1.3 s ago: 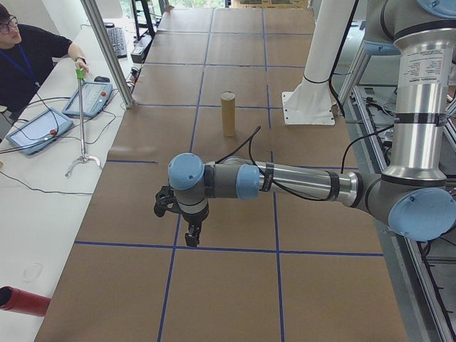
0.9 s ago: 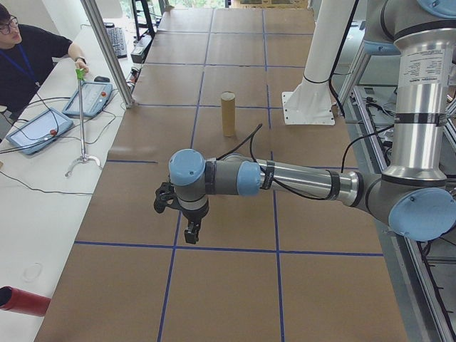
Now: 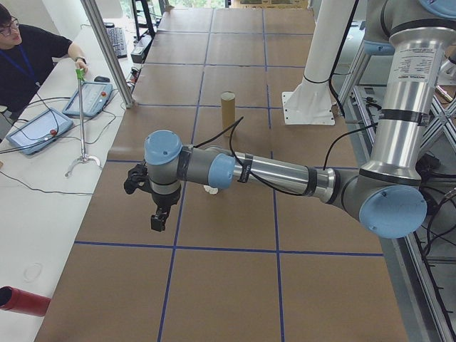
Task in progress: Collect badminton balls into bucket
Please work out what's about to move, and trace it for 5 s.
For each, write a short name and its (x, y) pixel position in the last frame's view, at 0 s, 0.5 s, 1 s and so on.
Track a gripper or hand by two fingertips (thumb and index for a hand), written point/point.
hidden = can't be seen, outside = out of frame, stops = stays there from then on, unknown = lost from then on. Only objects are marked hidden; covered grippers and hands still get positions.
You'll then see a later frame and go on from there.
white shuttlecock: (212, 186) (212, 186) (212, 186) (212, 186) hidden hidden hidden hidden hidden hidden (205, 148)
black robot gripper: (157, 231)/(162, 225) (168, 226)/(173, 220) (178, 220)/(184, 215) (189, 215)/(196, 209) (197, 208)/(205, 203) (201, 197)/(211, 194) (205, 189)/(215, 187) (207, 188)/(215, 187) (209, 187)/(215, 186) (207, 172)/(212, 172) (203, 150)/(208, 149)

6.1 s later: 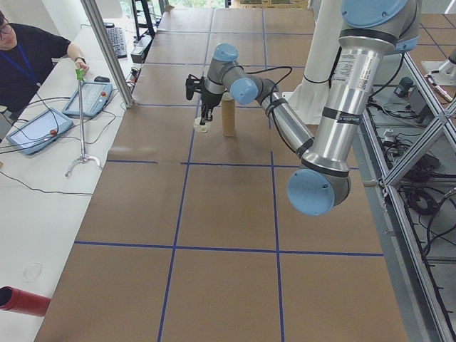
white shuttlecock: (202, 125) (211, 108) (220, 92) (226, 84) (227, 89) (227, 94) stops
black robot gripper: (202, 125)/(208, 120) (211, 107)/(215, 104) (219, 90)/(223, 87) (224, 81)/(226, 78) (225, 85)/(223, 81) (226, 89)/(221, 84) (220, 90)/(215, 85) (207, 89)/(208, 84) (194, 118)/(194, 113) (179, 176)/(175, 172) (181, 214)/(178, 209)
human hand on the right: (78, 69)/(88, 69) (78, 69)/(88, 69) (78, 69)/(88, 70) (74, 70)/(83, 71) (66, 70)/(72, 74) (58, 71)/(62, 77) (54, 73)/(56, 79) stops
human hand on the left: outside outside outside outside outside (31, 91)/(33, 96) (40, 82)/(43, 87) (57, 64)/(62, 69) (66, 56)/(72, 61) stops

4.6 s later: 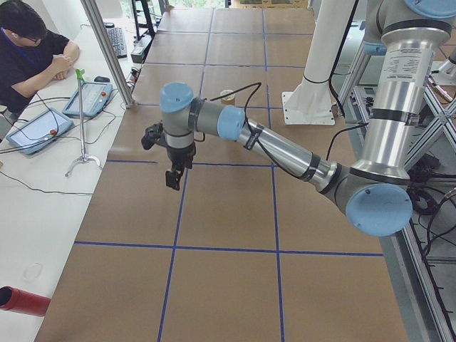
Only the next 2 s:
black robot gripper: (175, 190)/(170, 186) (182, 221)/(180, 216) (190, 252)/(190, 246) (193, 268)/(196, 262) (192, 264)/(195, 257)

